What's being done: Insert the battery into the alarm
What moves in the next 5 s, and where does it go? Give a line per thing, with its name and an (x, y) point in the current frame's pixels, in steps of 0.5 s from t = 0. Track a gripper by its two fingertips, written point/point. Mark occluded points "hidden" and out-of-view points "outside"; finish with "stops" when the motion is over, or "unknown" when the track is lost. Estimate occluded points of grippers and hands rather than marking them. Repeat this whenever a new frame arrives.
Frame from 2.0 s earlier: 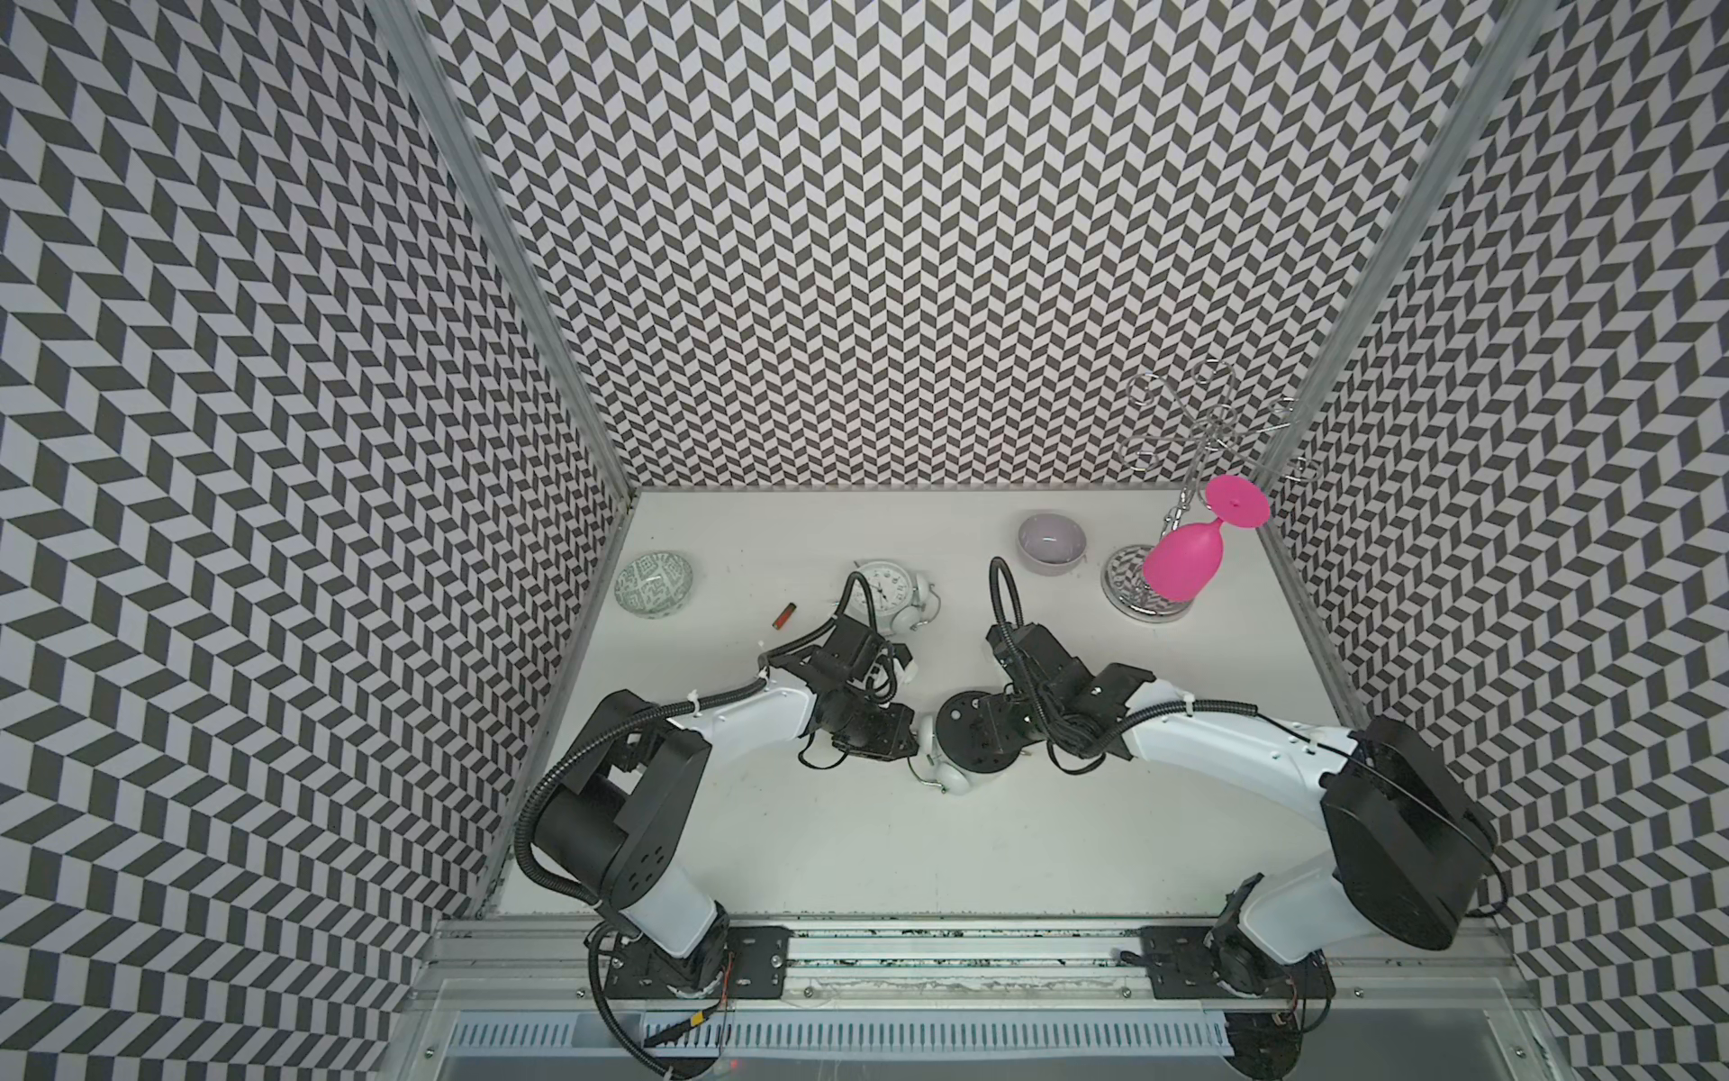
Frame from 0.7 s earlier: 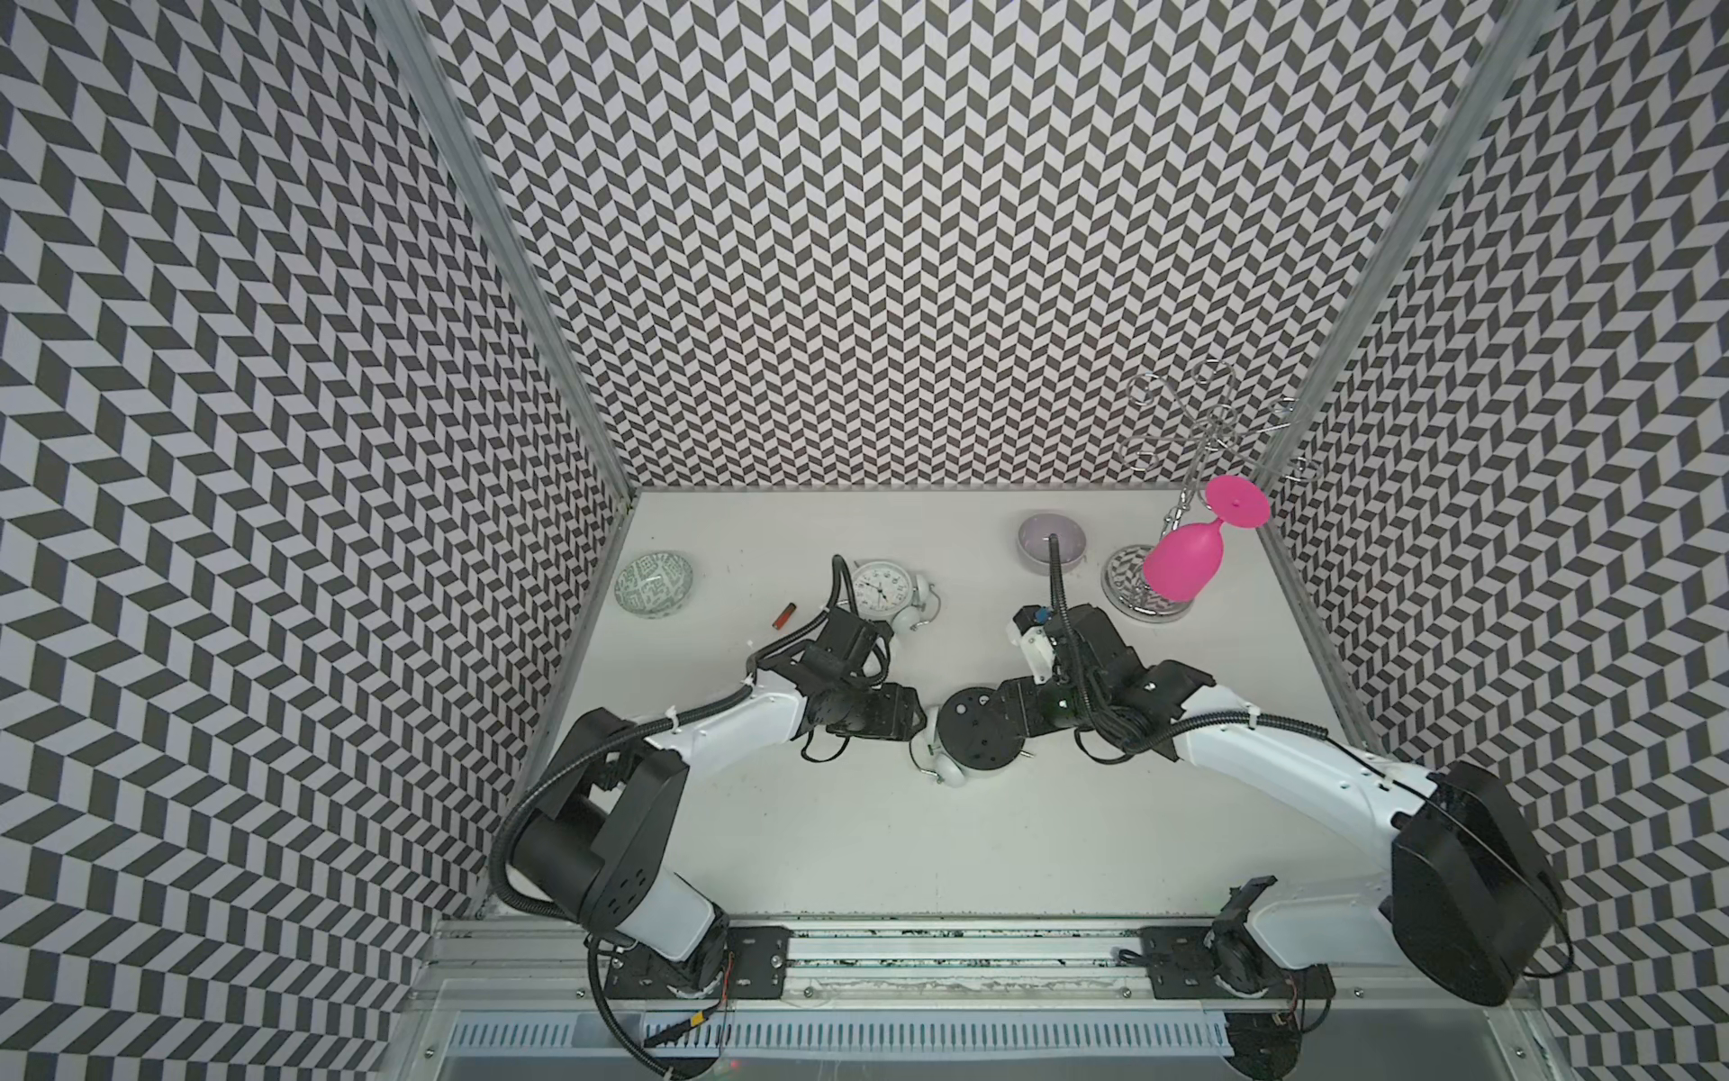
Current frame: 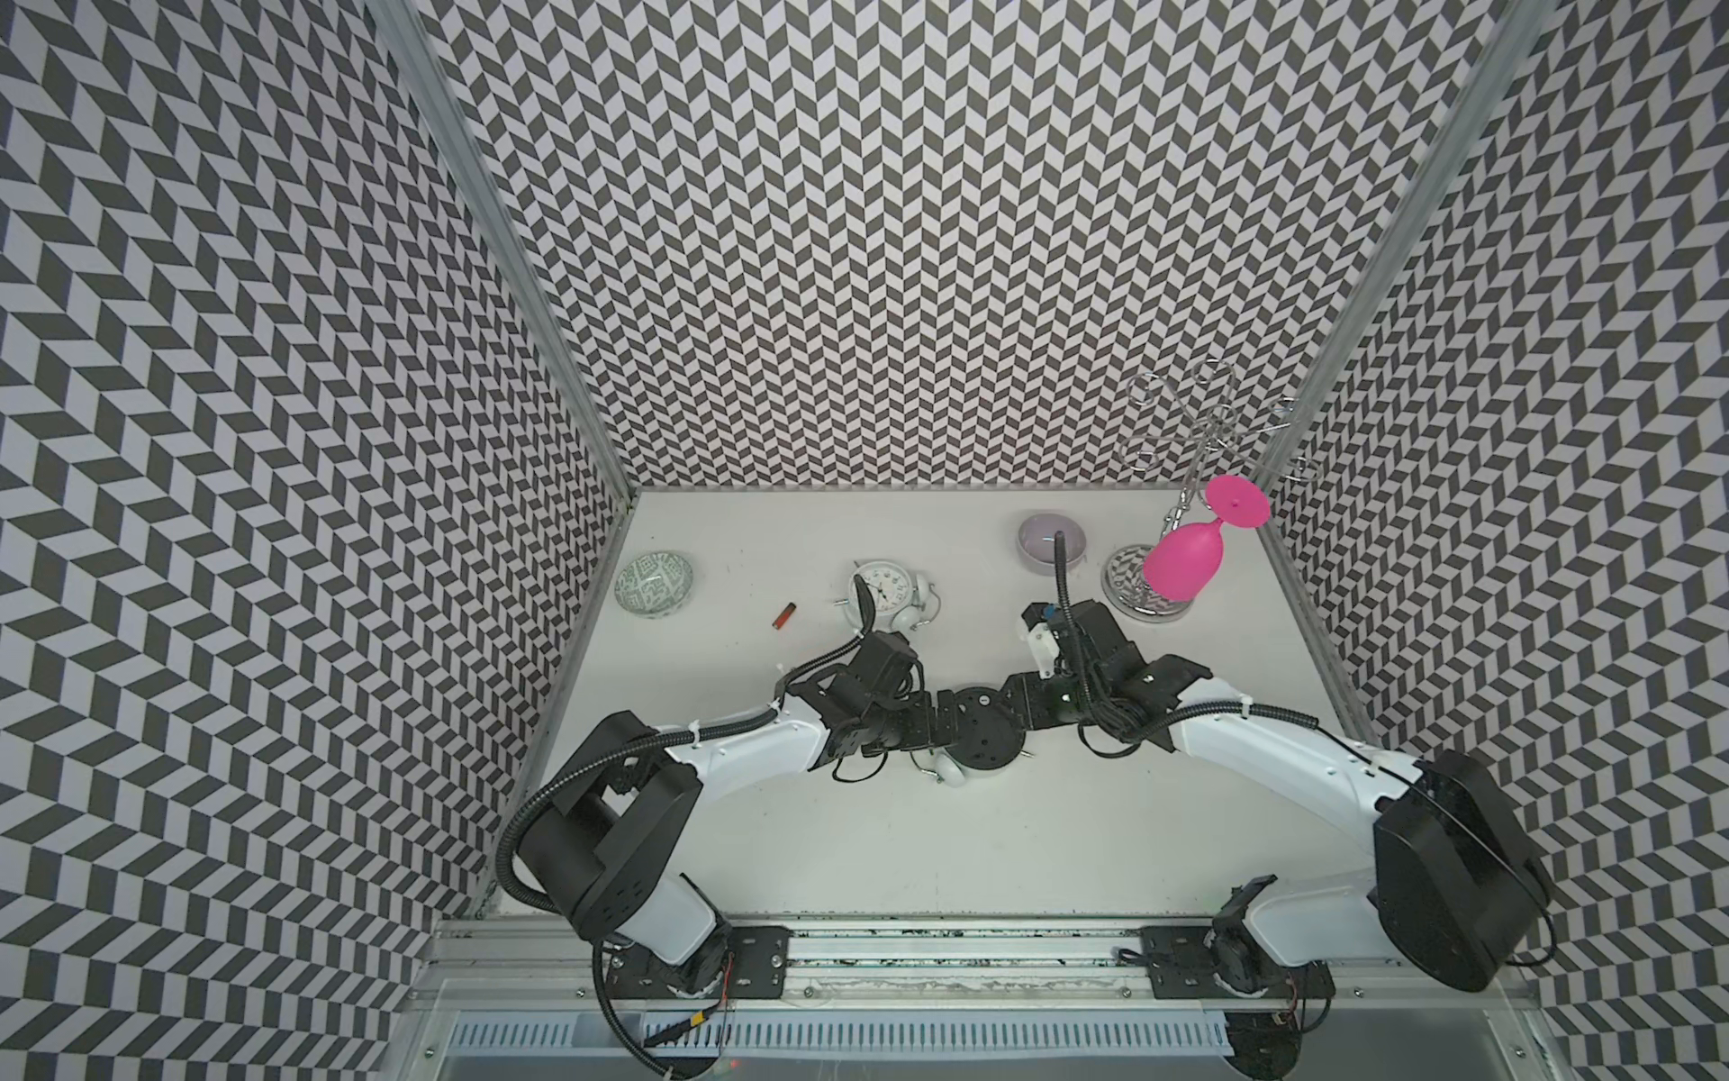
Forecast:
robot's right gripper: (994, 704)/(1022, 700) (991, 714)/(1017, 709) (995, 717)/(1023, 712) (992, 713)/(1025, 705) (983, 714)/(1015, 706) (981, 708)/(1012, 702) (969, 727)/(993, 723) (996, 708)/(1026, 703) stops

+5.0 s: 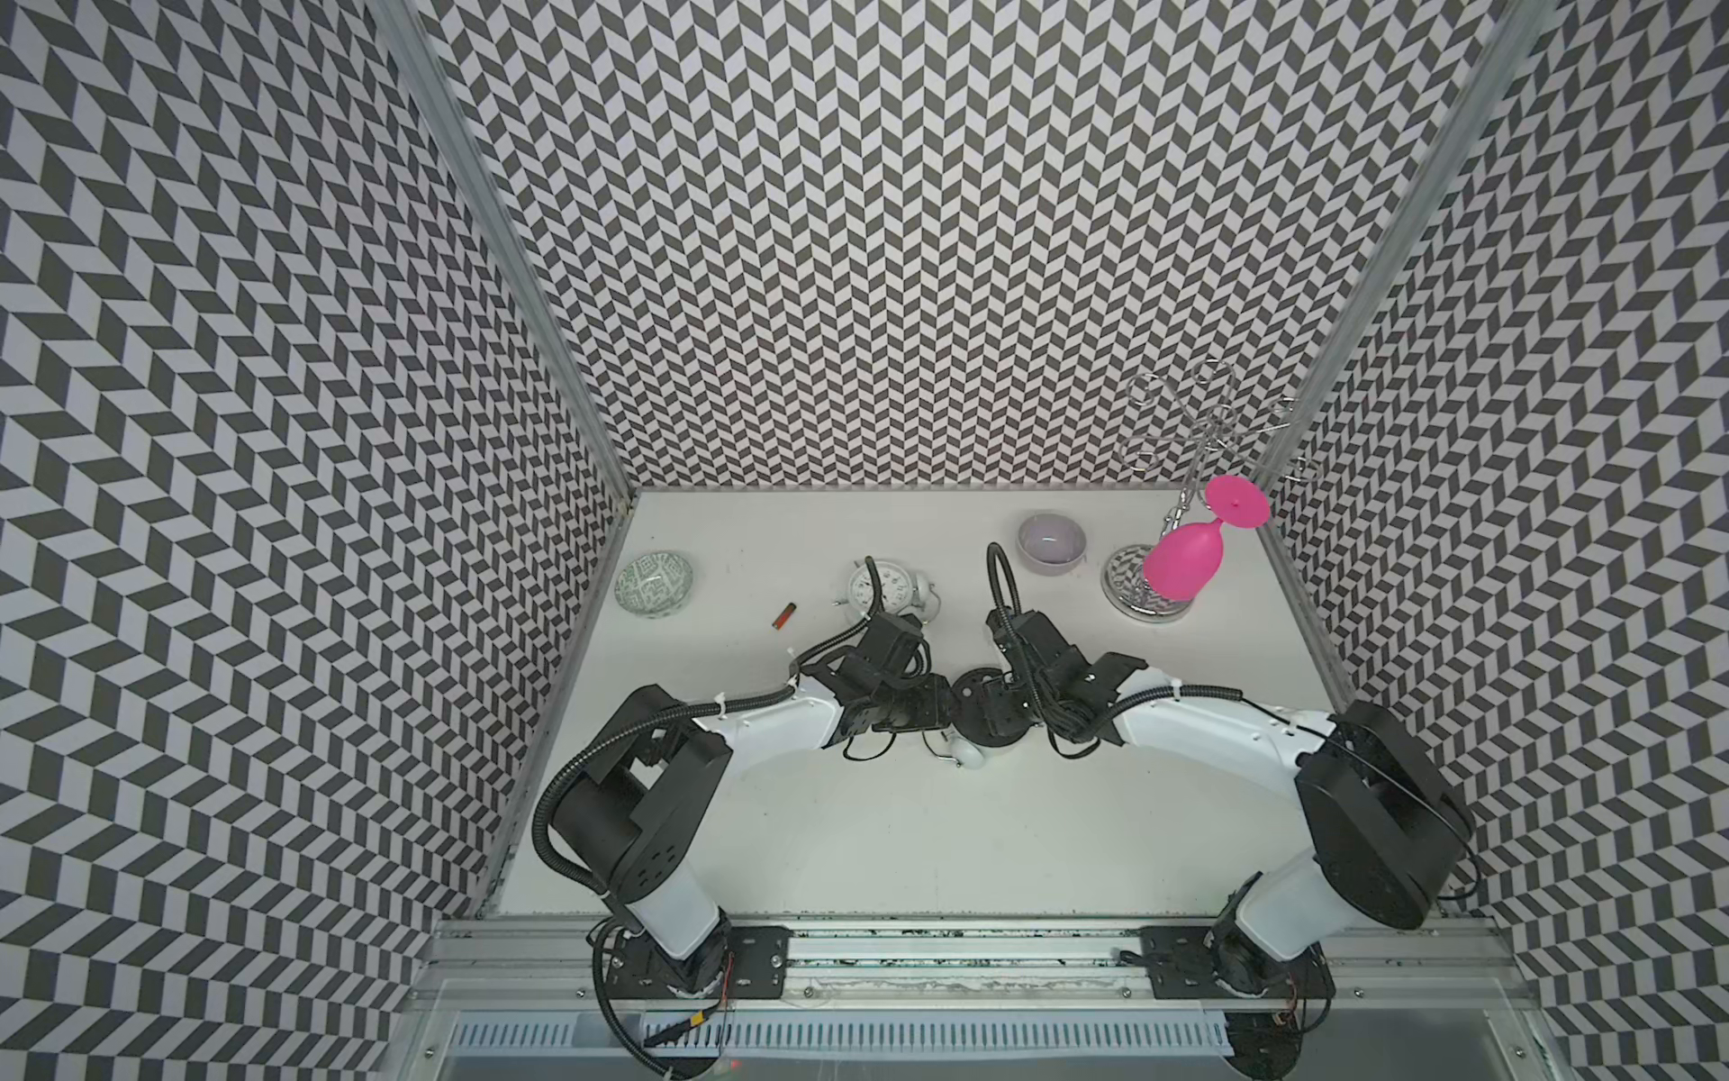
white twin-bell alarm clock with black back: (981, 713) (981, 711) (979, 714) (973, 724) (963, 732) (959, 730) (962, 734) (968, 741) stops
small black battery cover: (1013, 697) (1013, 697) (1013, 702) (1008, 718) (998, 736) (991, 738) (995, 739) (1003, 741) (1005, 744) (1002, 749) hidden
robot's left gripper: (931, 714)/(958, 711) (930, 713)/(957, 710) (930, 713)/(957, 710) (926, 710)/(954, 707) (924, 706)/(952, 705) (922, 705)/(950, 704) (922, 707)/(950, 706) (925, 714)/(953, 713) (924, 714)/(955, 713) (888, 711)/(938, 704) (862, 722)/(913, 713)
robot's right gripper: (981, 716)/(1018, 702) (980, 710)/(1014, 698) (985, 705)/(1015, 699) (987, 715)/(1013, 714) (983, 729)/(1005, 733) (981, 723)/(999, 732) (982, 726)/(999, 737) (976, 718)/(989, 730) (986, 698)/(1007, 704) (971, 722)/(991, 719) (970, 747)/(990, 743)

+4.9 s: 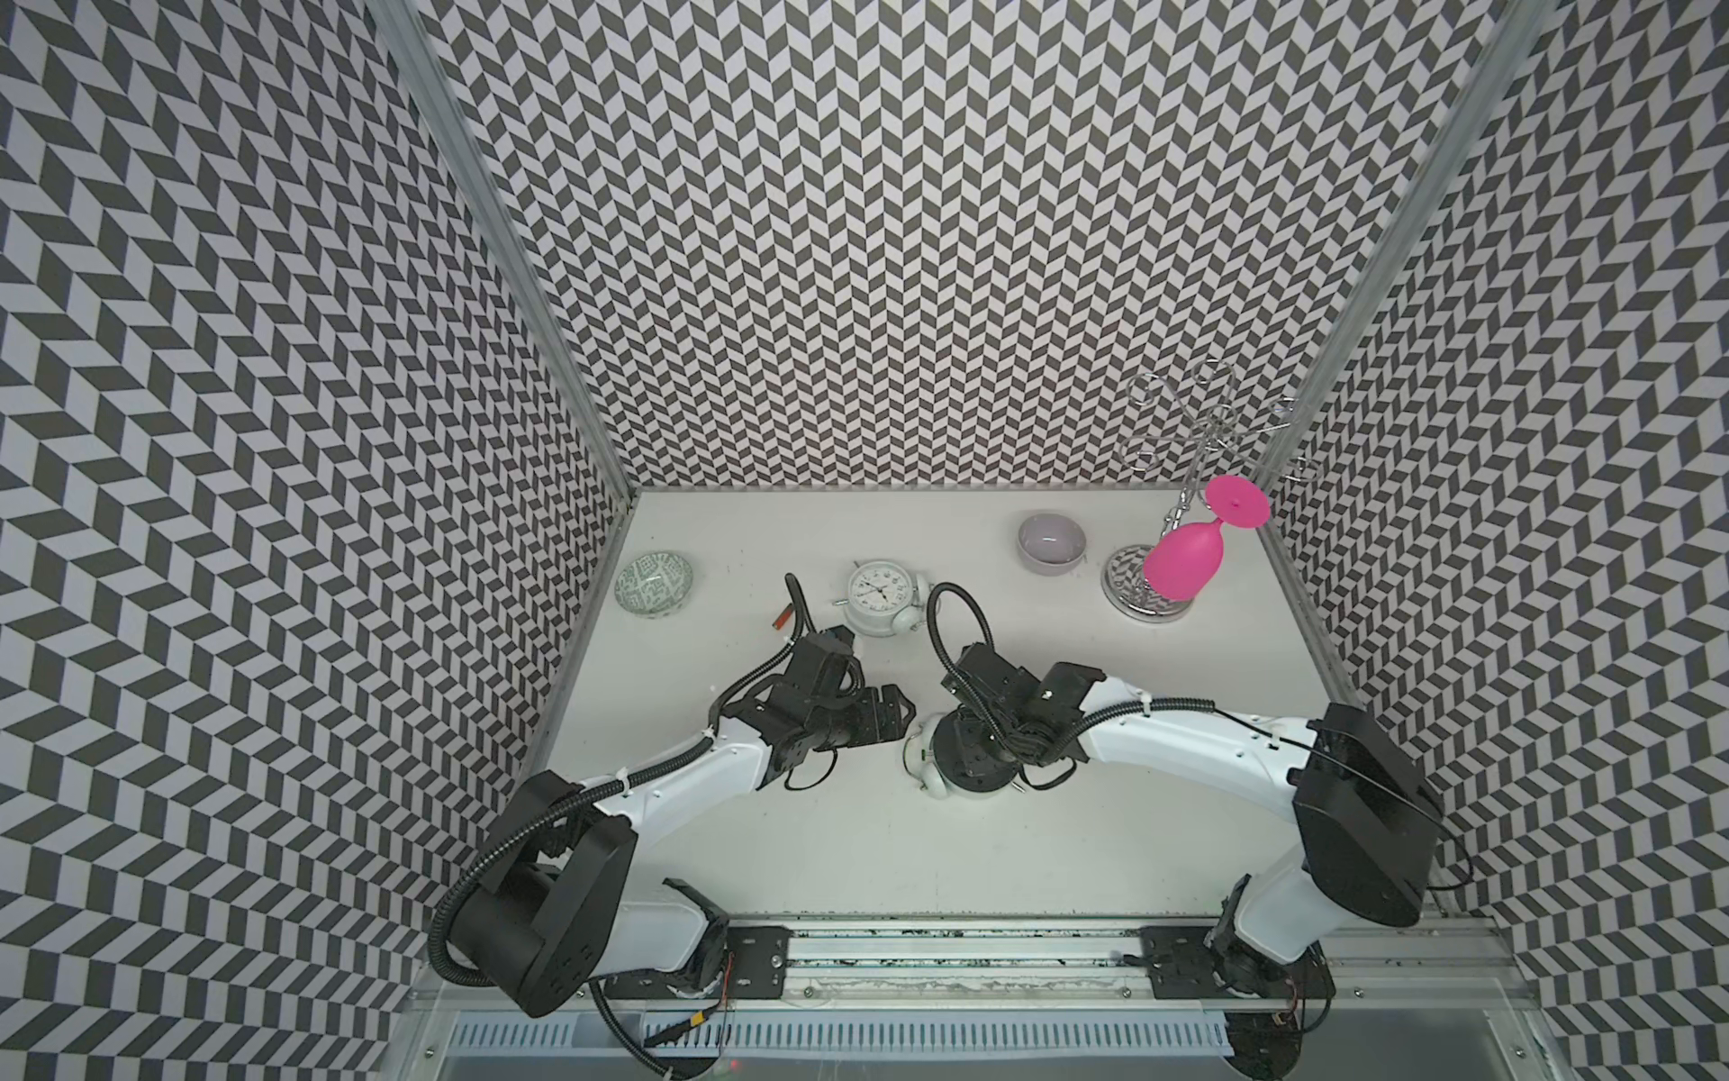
robot's left gripper: (863, 720)/(914, 711) (861, 724)/(912, 716) (861, 723)/(912, 715) (861, 723)/(912, 715) (847, 691)/(900, 680) (784, 628)/(844, 611) (748, 586)/(798, 592) (756, 602)/(793, 614) (761, 608)/(789, 616) (773, 615)/(787, 618) (786, 620)/(793, 620)
robot's right gripper: (970, 749)/(989, 744) (968, 735)/(991, 731) (976, 743)/(995, 739) (984, 741)/(987, 741) (1021, 675)/(1024, 675) (1061, 717)/(1079, 719) (1033, 670)/(1062, 671) stops

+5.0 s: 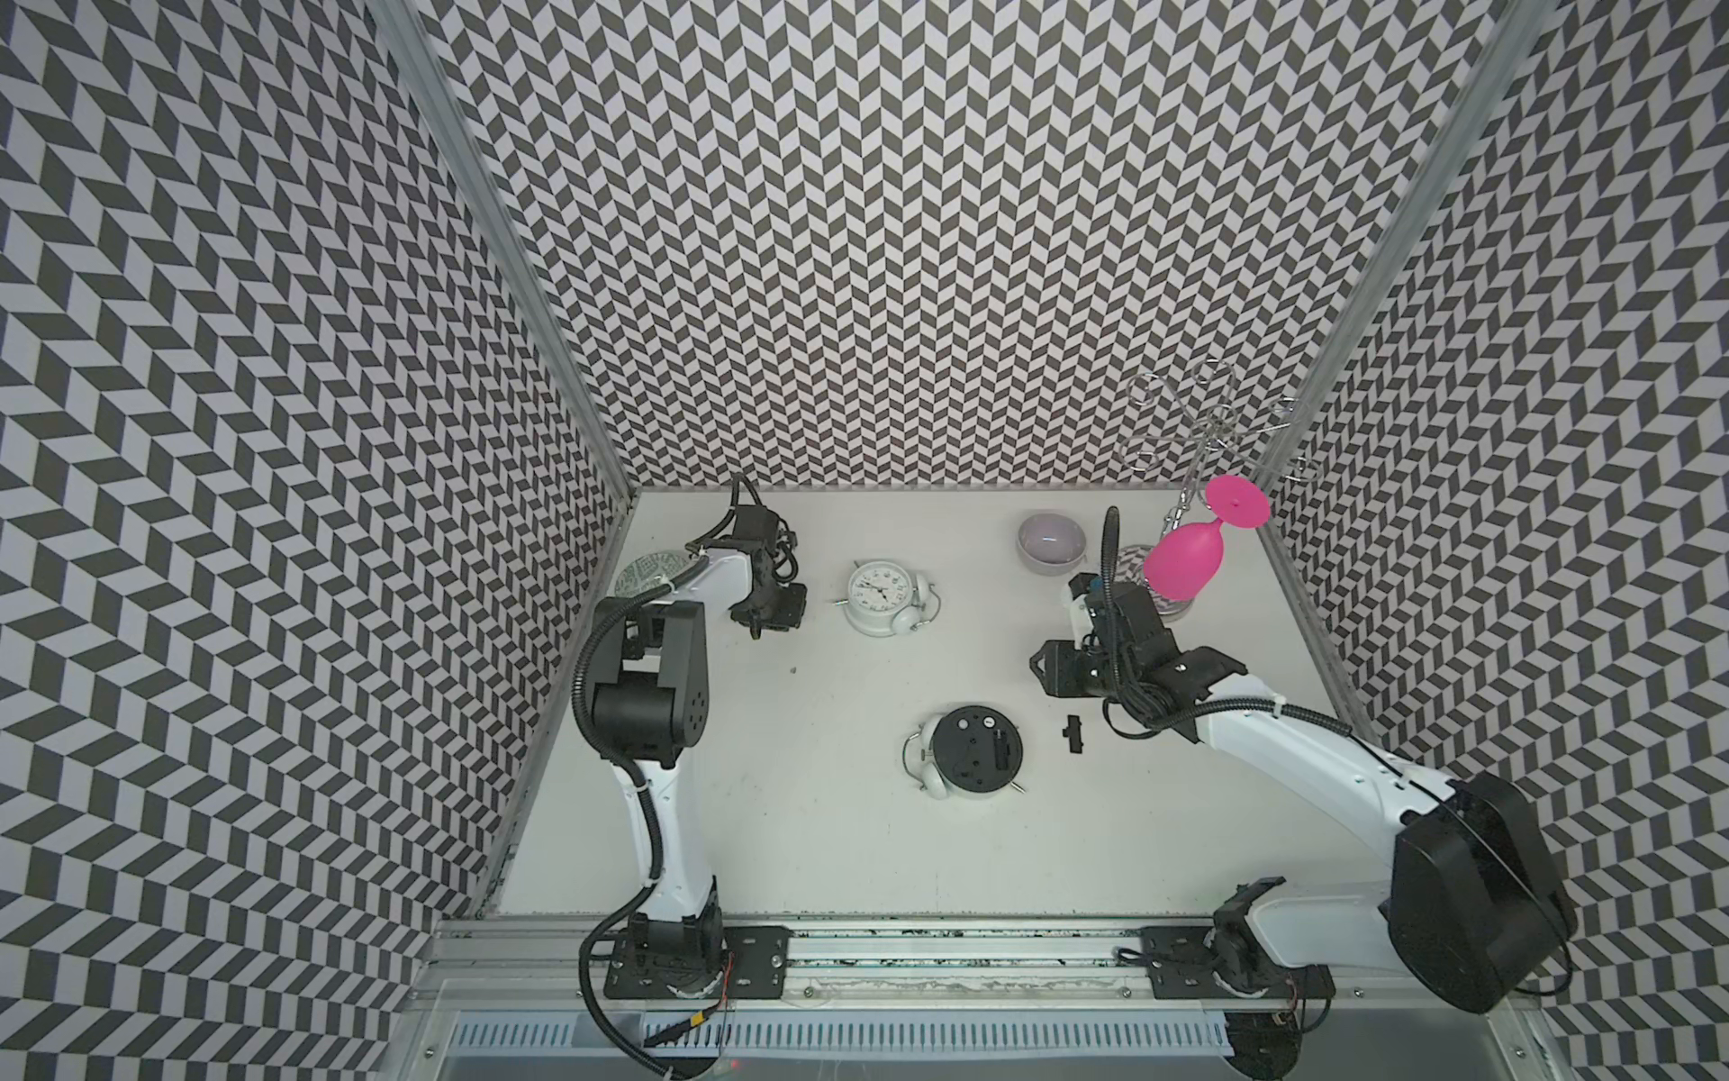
red and black battery: hidden hidden (975, 687) (986, 733) (996, 752) stops
robot's left gripper: (786, 620)/(793, 620) (862, 608)/(868, 606) (983, 680)/(990, 678) (993, 737)/(1001, 734) (998, 760)/(1007, 758) (1001, 773)/(1009, 770) (993, 768)/(1016, 761) (967, 727)/(1026, 711) (908, 731)/(970, 730) (908, 725)/(968, 731) (920, 721)/(973, 727)
robot's right gripper: (1032, 662)/(1060, 662) (1015, 654)/(1037, 654) (1029, 668)/(1051, 669) (1040, 680)/(1064, 679) (1045, 678)/(1070, 678) (1046, 679)/(1071, 678) (1047, 678)/(1072, 676) (1047, 706)/(1073, 704) (1010, 771)/(1042, 769) (999, 770)/(1028, 773) (997, 769)/(1020, 772)

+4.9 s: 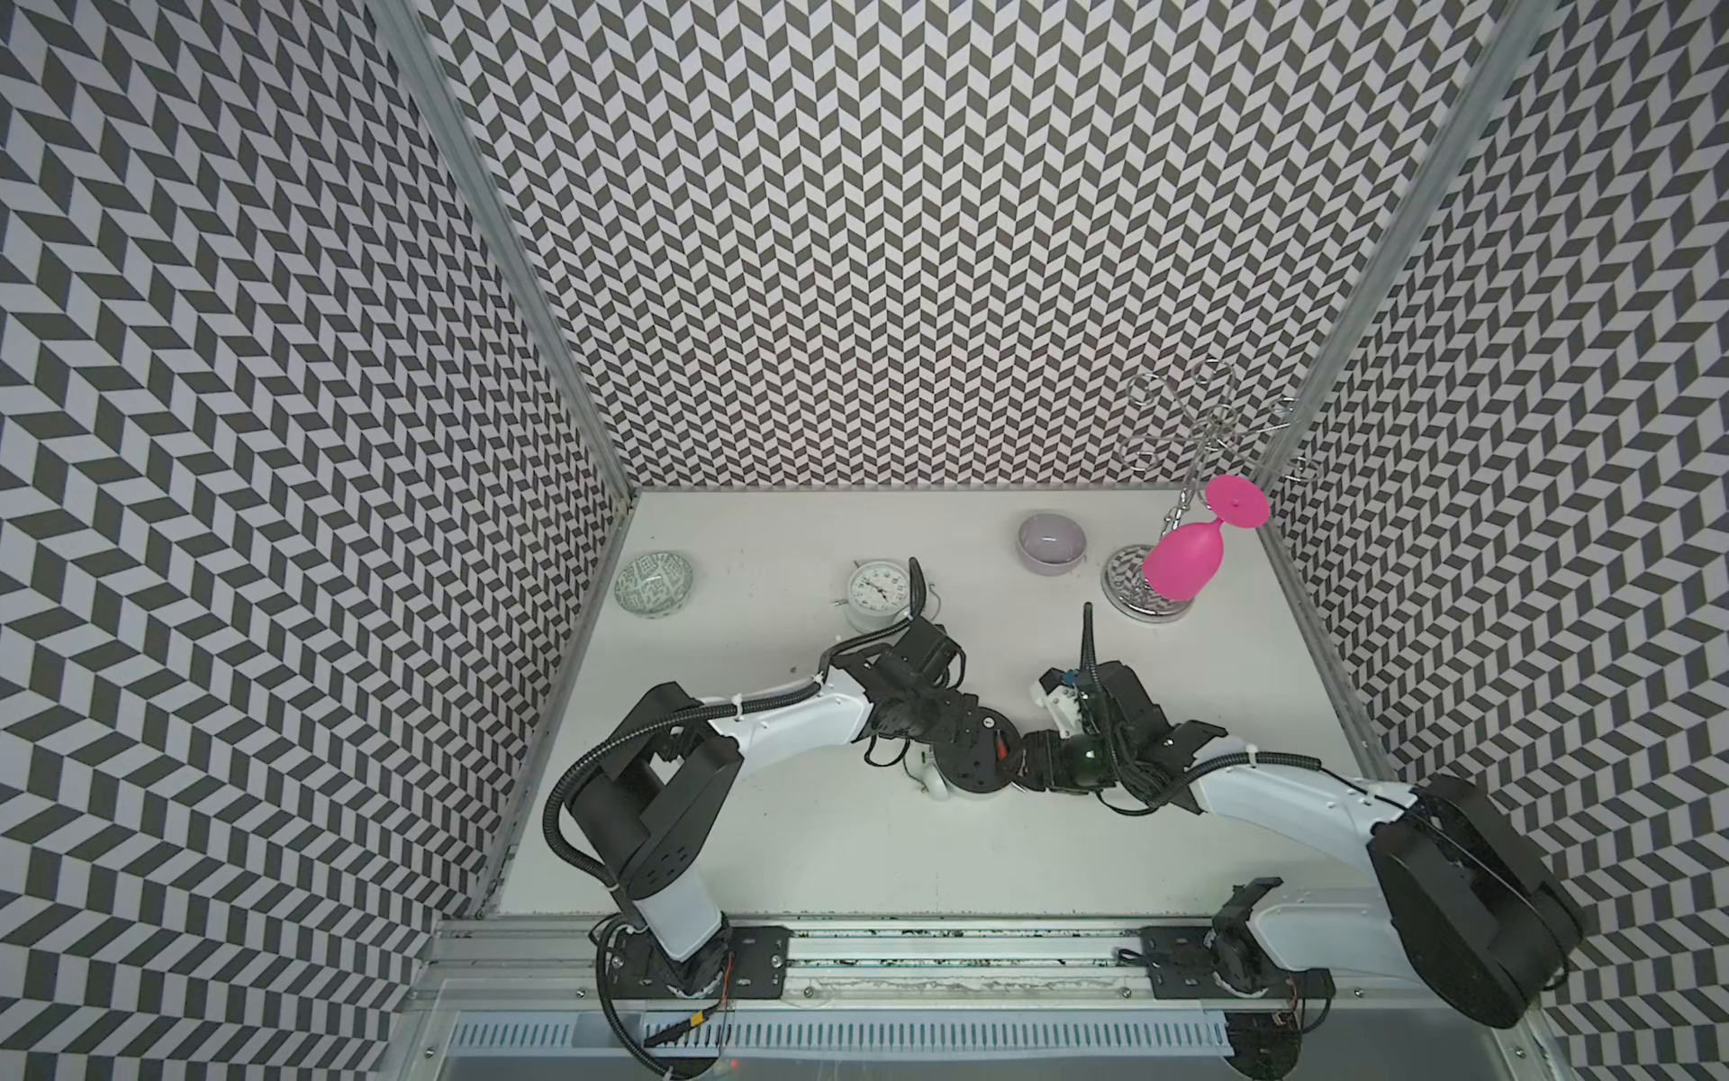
robot's right gripper: (998, 770)/(1022, 774) (1000, 765)/(1025, 769) (1006, 731)/(1020, 731) (1012, 753)/(1019, 753) (1012, 744)/(1015, 743) (1011, 744)/(1015, 743) (1007, 735)/(1010, 735) (1010, 760)/(1020, 758) (1015, 759)/(1018, 759) (1007, 756)/(1009, 755) (1000, 729)/(1020, 725)

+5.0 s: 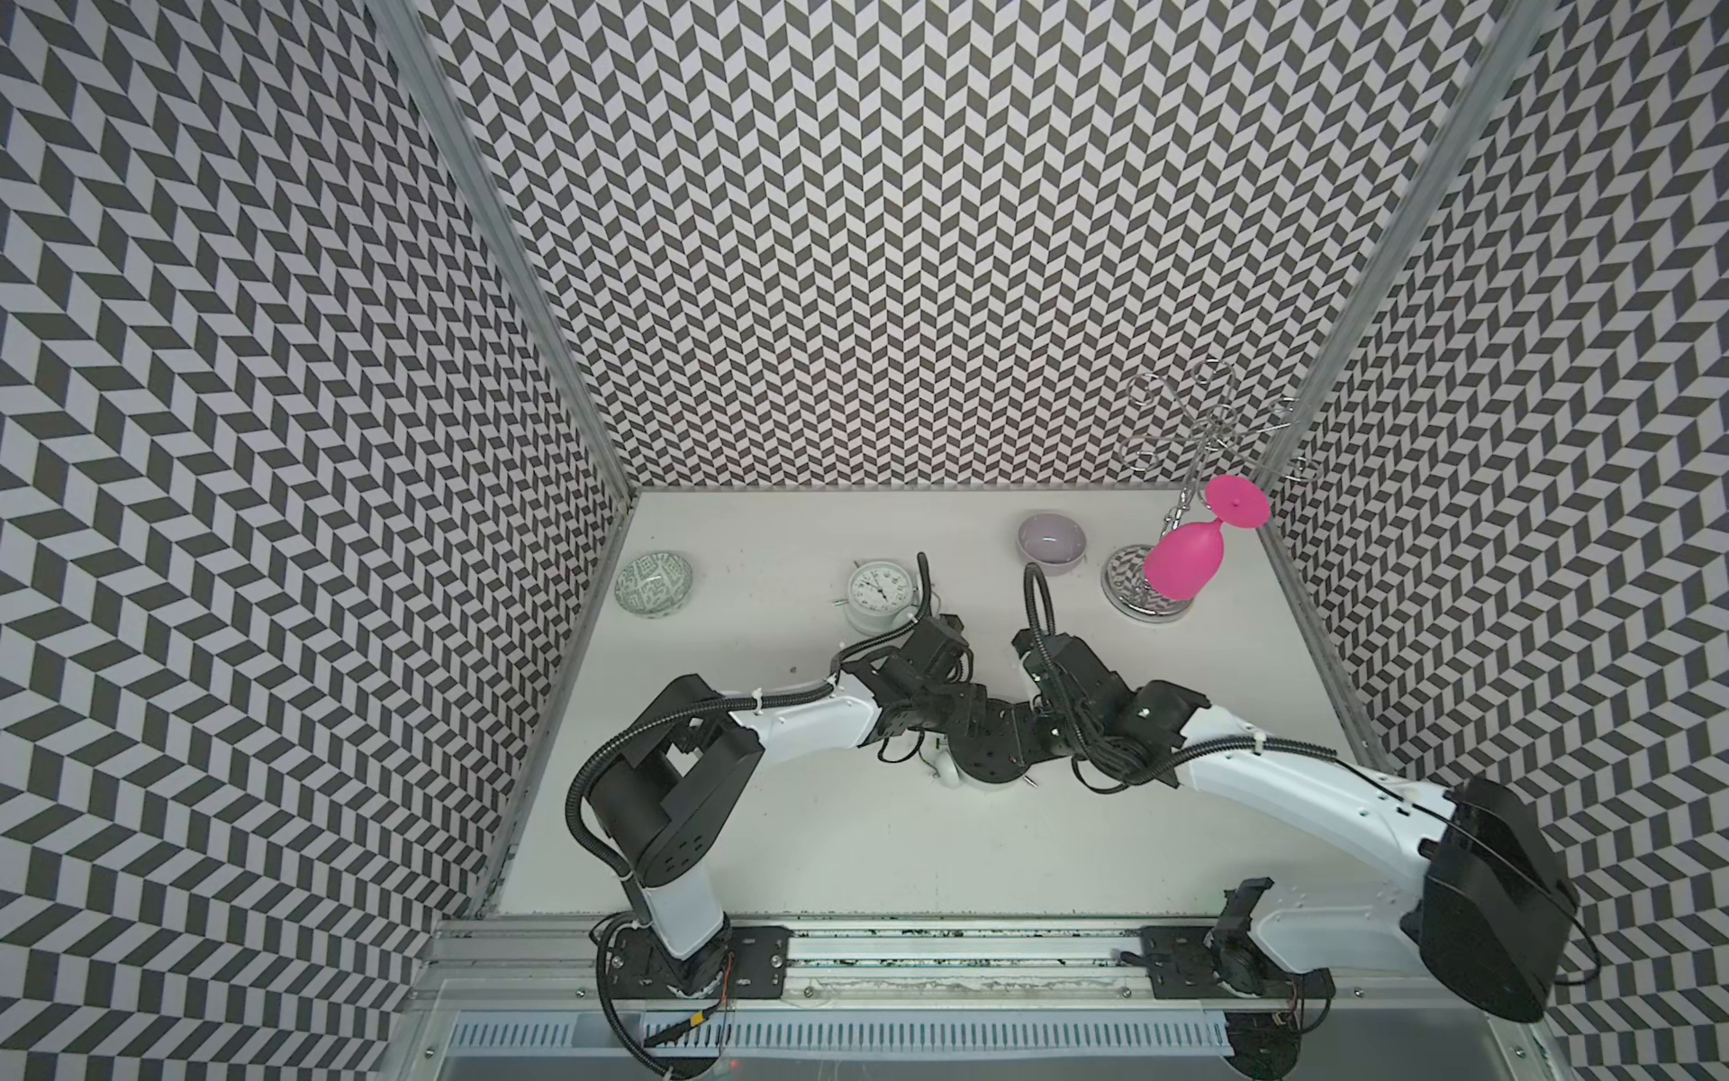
small black battery cover: hidden (1072, 732) (1072, 732) (1070, 732) (1042, 678) (1013, 647) (1016, 630) stops
robot's left gripper: (944, 711)/(985, 718) (921, 718)/(983, 729) (868, 694)/(929, 696) (870, 696)/(930, 698) (870, 685)/(926, 684) (912, 655)/(962, 686) (950, 642)/(994, 675) (976, 642)/(1010, 670) (1011, 637)/(1034, 656) (1014, 633)/(1030, 645) (1017, 635)/(1025, 641)
robot's right gripper: (1000, 729)/(1020, 725) (1073, 712)/(1093, 713) (1066, 728)/(1078, 729) (1067, 729)/(1070, 729) (1048, 685)/(1050, 686) (1013, 645)/(1014, 645) (1021, 623)/(1021, 624) stops

